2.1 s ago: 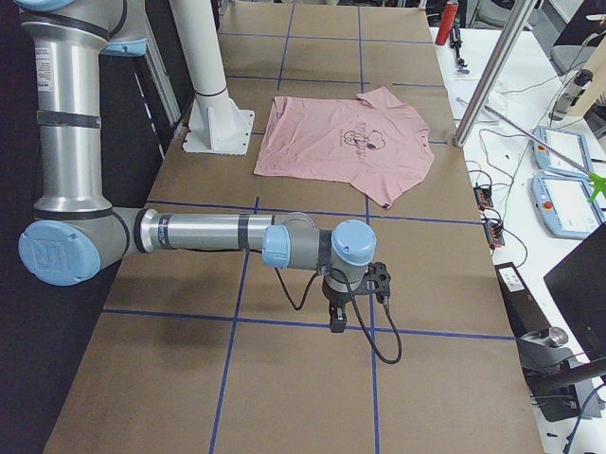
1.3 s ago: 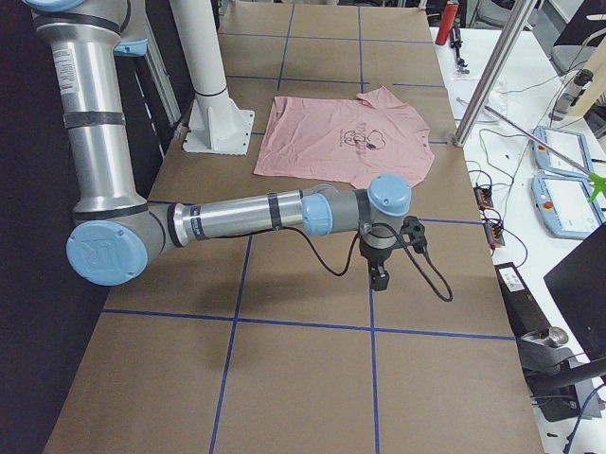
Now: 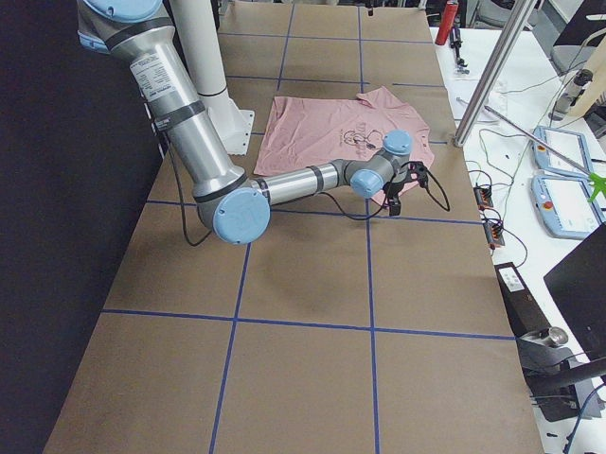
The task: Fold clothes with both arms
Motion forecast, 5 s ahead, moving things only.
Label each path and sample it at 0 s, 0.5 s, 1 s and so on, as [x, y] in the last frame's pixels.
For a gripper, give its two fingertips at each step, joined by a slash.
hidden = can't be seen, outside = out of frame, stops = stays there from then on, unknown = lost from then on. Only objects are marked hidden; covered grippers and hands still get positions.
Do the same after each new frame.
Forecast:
robot's left gripper: [375, 9]/[370, 17] [376, 9]/[372, 17] [376, 9]/[372, 17] [376, 9]/[372, 17] [376, 8]/[372, 16] [376, 8]/[372, 16] [376, 9]/[372, 16] [376, 8]/[372, 16] [379, 10]/[376, 18] [376, 42]/[379, 51] [380, 71]/[384, 80]
robot's right gripper: [386, 194]/[392, 214] [385, 193]/[390, 212] [382, 196]/[388, 214] [383, 202]/[385, 211] [385, 200]/[385, 200] [378, 168]/[378, 169] [378, 146]/[378, 147] [391, 142]/[391, 144] [385, 132]/[389, 146] [379, 120]/[379, 138] [369, 137]/[367, 156]

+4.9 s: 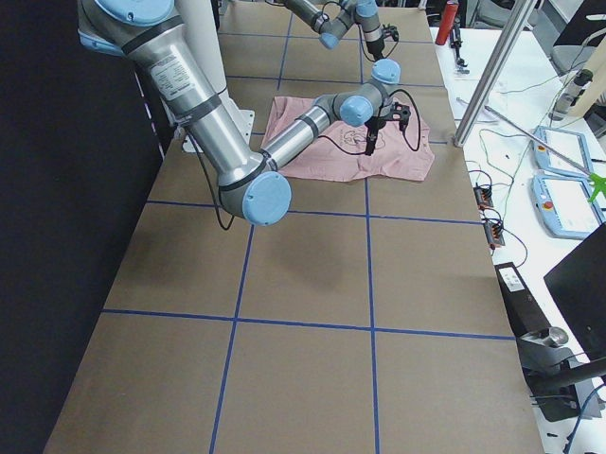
robot's left gripper: [378, 67]/[383, 77] [382, 80]/[386, 90] [381, 85]/[385, 94] [382, 89]/[383, 93] [382, 89]/[382, 89] [380, 103]/[380, 103] [387, 116]/[387, 116] [385, 112]/[389, 117] [362, 93]/[366, 100] [336, 81]/[338, 90] [333, 80]/[335, 89]
robot's right gripper: [371, 134]/[368, 154] [368, 144]/[365, 163] [368, 145]/[365, 164] [368, 144]/[365, 164] [368, 145]/[365, 165] [367, 149]/[364, 168] [366, 149]/[362, 169] [362, 150]/[359, 170] [341, 154]/[337, 174] [298, 154]/[291, 173] [271, 156]/[263, 173]

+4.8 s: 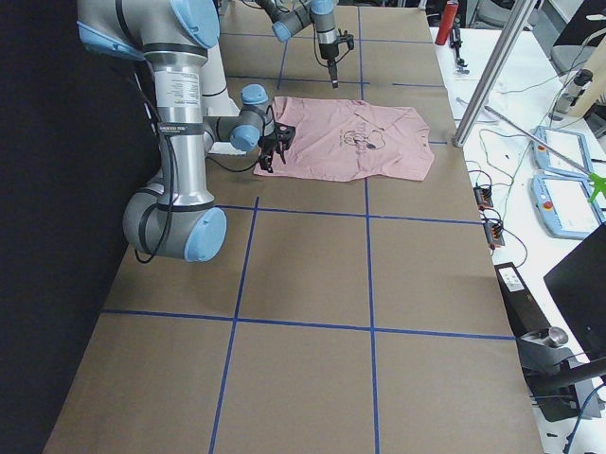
robot's left gripper: [334, 80]/[335, 89] [333, 80]/[335, 89] [333, 80]/[334, 89] [333, 80]/[334, 88] [333, 80]/[334, 88] [333, 80]/[334, 88] [333, 80]/[334, 88] [330, 79]/[332, 87] [299, 82]/[304, 91] [278, 91]/[283, 101] [275, 93]/[280, 102]
robot's right gripper: [280, 155]/[272, 172] [267, 159]/[260, 175] [266, 161]/[258, 177] [263, 163]/[256, 178] [261, 166]/[256, 178] [260, 167]/[255, 178] [258, 172]/[257, 173] [261, 168]/[261, 168] [267, 157]/[267, 157] stops

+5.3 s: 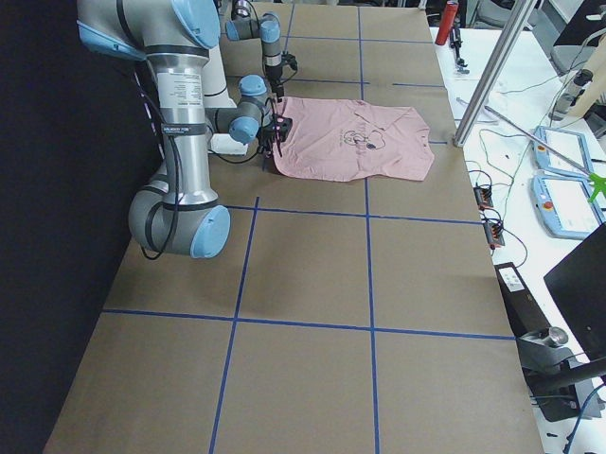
pink T-shirt: [347, 139] [347, 139] [347, 138] [341, 137] [328, 136] [314, 134] [321, 136] [330, 138] [339, 138] [345, 137] [347, 138]
robot's left gripper: [274, 94]/[279, 103] [274, 97]/[278, 103] [275, 100]/[275, 101] [274, 97]/[274, 97] [268, 84]/[268, 84] [252, 79]/[252, 80] [253, 75]/[253, 76] [283, 74]/[283, 74] [320, 80]/[320, 80] [347, 83]/[347, 83] [361, 86]/[361, 86]
robot's right gripper: [271, 155]/[271, 156] [272, 155]/[272, 155] [272, 156]/[272, 156] [272, 156]/[272, 156] [259, 157]/[258, 157] [229, 150]/[229, 150] [240, 143]/[239, 143] [294, 142]/[294, 143] [341, 144]/[341, 145] [365, 155]/[365, 155] [380, 158]/[380, 159]

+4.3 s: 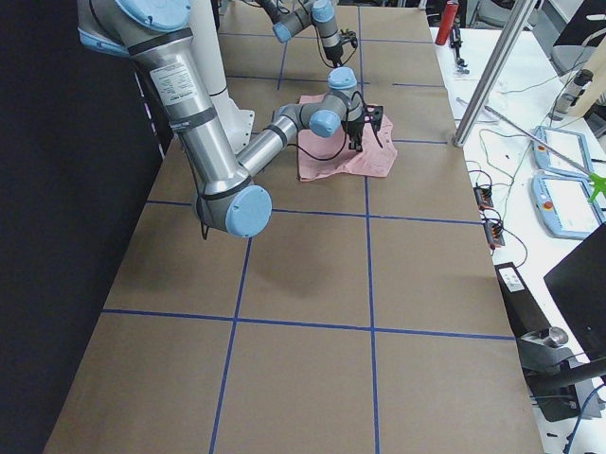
robot's left gripper: [341, 82]/[341, 82] [358, 85]/[358, 85] [365, 89]/[365, 90] [367, 92]/[367, 92] [367, 92]/[367, 92] [364, 89]/[368, 96] [362, 84]/[368, 94] [357, 84]/[363, 92] stops
robot's right gripper: [359, 150]/[359, 151] [376, 159]/[376, 159] [386, 161]/[386, 162] [385, 164]/[385, 164] [380, 163]/[380, 164] [382, 155]/[380, 166] [370, 150]/[367, 169] [336, 160]/[332, 179] [323, 165]/[320, 183] [318, 167]/[315, 185] [316, 170]/[314, 184]

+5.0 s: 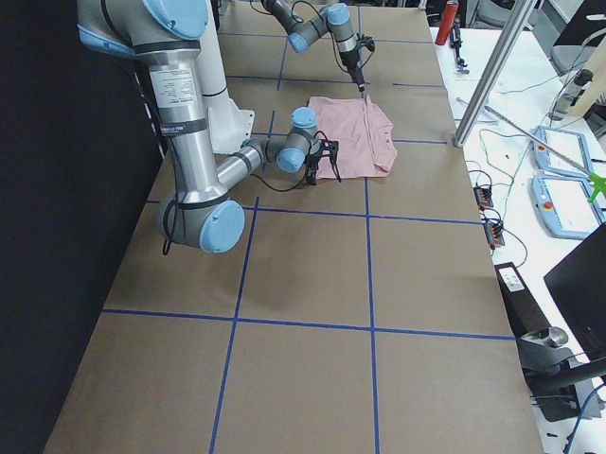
pink T-shirt: [349, 138] [350, 138] [350, 138] [350, 138] [343, 143] [327, 153] [310, 162] stops
robot's left gripper: [355, 84]/[361, 92] [355, 84]/[361, 92] [355, 84]/[361, 92] [356, 84]/[361, 92] [355, 83]/[361, 91] [353, 84]/[359, 92] [344, 88]/[350, 96] [310, 97]/[318, 106] [289, 105]/[298, 115] [283, 108]/[293, 119] [285, 110]/[293, 120]
robot's right gripper: [316, 170]/[314, 184] [314, 170]/[311, 183] [313, 172]/[312, 181] [313, 174]/[313, 174] [305, 176]/[305, 176] [274, 182]/[274, 183] [253, 183]/[252, 186] [269, 163]/[263, 179] [281, 148]/[274, 169] stops

